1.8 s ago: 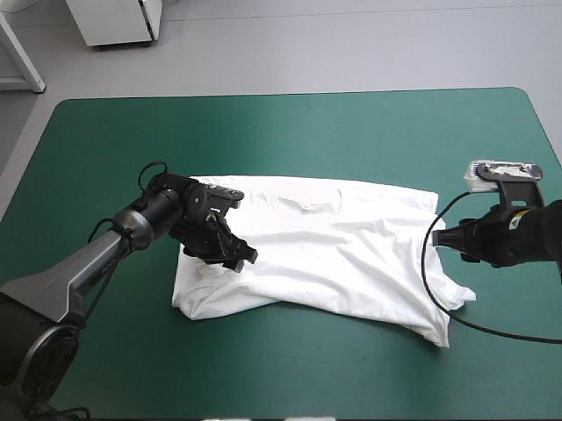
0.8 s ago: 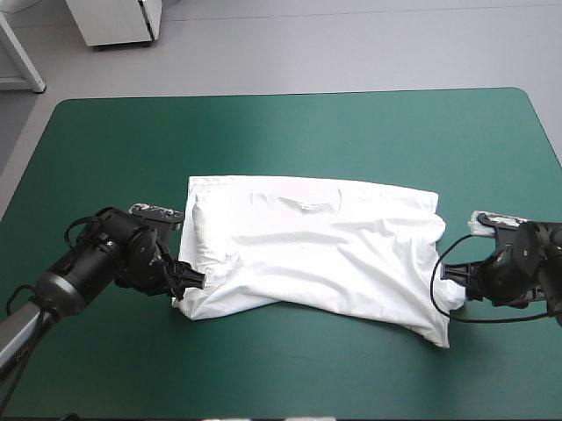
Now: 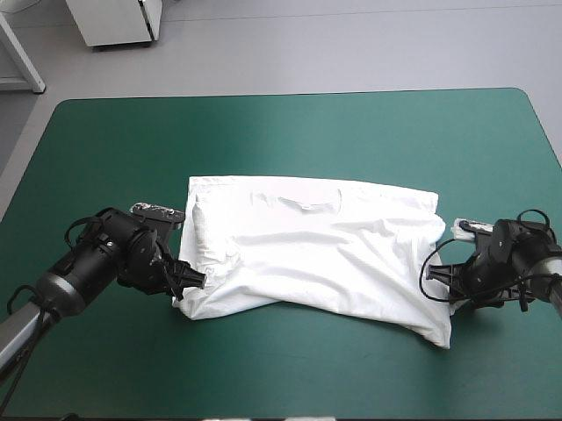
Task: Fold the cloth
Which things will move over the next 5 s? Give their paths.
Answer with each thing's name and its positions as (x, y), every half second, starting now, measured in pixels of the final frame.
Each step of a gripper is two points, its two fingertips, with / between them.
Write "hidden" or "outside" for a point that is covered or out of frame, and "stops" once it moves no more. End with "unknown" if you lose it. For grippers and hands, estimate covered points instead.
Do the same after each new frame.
left gripper: (181, 296)/(162, 291) (182, 296)/(162, 291) (182, 296)/(162, 290) (182, 295)/(163, 290) (183, 295)/(163, 289) (193, 320)/(172, 316) (201, 317)/(186, 313) (198, 314)/(192, 313) stops
right gripper: (453, 299)/(470, 307) (443, 276)/(450, 281) (403, 259)/(407, 262) (404, 261)/(415, 265) (404, 263)/(423, 267) (435, 276)/(445, 288) (435, 276)/(445, 288) (433, 304)/(461, 315) (430, 313)/(454, 321) (427, 318)/(442, 323) (424, 323)/(430, 325)

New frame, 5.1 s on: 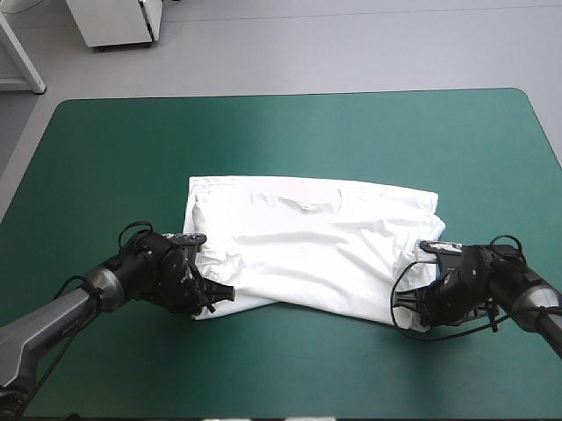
white cloth: (312, 246) (312, 243) (310, 223) (309, 200) stops
left gripper: (198, 314)/(193, 313) (195, 289)/(190, 288) (194, 240)/(190, 239) (195, 186)/(190, 186) (198, 182)/(194, 181) (204, 184)/(196, 183) (224, 162)/(204, 160) (265, 173)/(253, 170) (299, 203)/(294, 202) stops
right gripper: (423, 324)/(428, 325) (420, 292)/(425, 295) (415, 244)/(420, 247) (410, 192)/(414, 195) (406, 185)/(411, 187) (403, 186)/(411, 188) (399, 170)/(423, 171) (407, 167)/(431, 170) (413, 164)/(438, 167) (435, 161)/(457, 166) (421, 184)/(450, 196)

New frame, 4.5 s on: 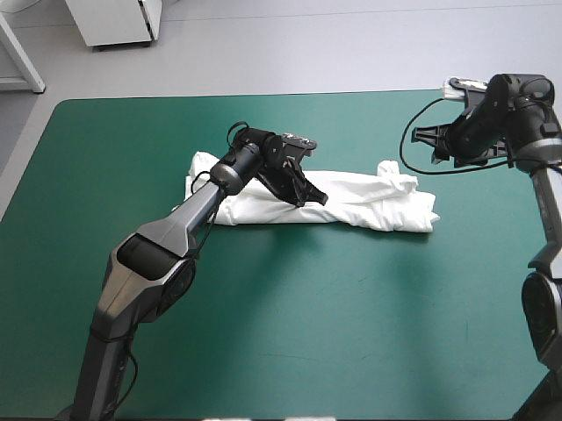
white cloth: (308, 197) (308, 197) (308, 197) (306, 197) (303, 197) (288, 180) (283, 176) (261, 175) (250, 180) (243, 186) (241, 189)
left gripper: (301, 206)/(297, 205) (301, 206)/(297, 205) (301, 206)/(297, 205) (301, 206)/(297, 205) (301, 206)/(297, 205) (301, 206)/(297, 205) (263, 188)/(258, 188) (164, 248)/(159, 248) (143, 266)/(139, 266) (141, 272)/(137, 272) (140, 274)/(136, 275)
right gripper: (435, 161)/(458, 166) (421, 184)/(450, 197) (413, 204)/(441, 216) (390, 210)/(423, 209) (393, 211)/(402, 207) (363, 159)/(368, 159) (354, 146)/(358, 148) (301, 147)/(306, 150) (264, 160)/(269, 162) (232, 176)/(237, 178) (236, 187)/(245, 188)

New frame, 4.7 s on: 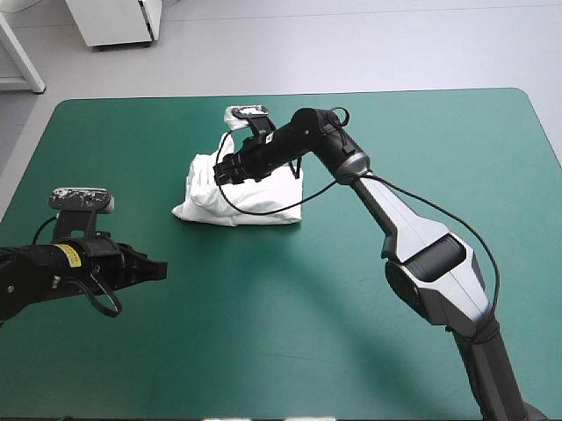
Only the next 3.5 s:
white cloth: (241, 189) (241, 189) (241, 189) (245, 189) (267, 189) (288, 189) (368, 196) (458, 204)
right gripper: (220, 182)/(226, 183) (246, 190)/(256, 190) (271, 198)/(286, 197) (295, 205)/(313, 203) (316, 205)/(328, 204) (336, 206)/(343, 206) (420, 215)/(425, 214) (515, 226)/(519, 225)

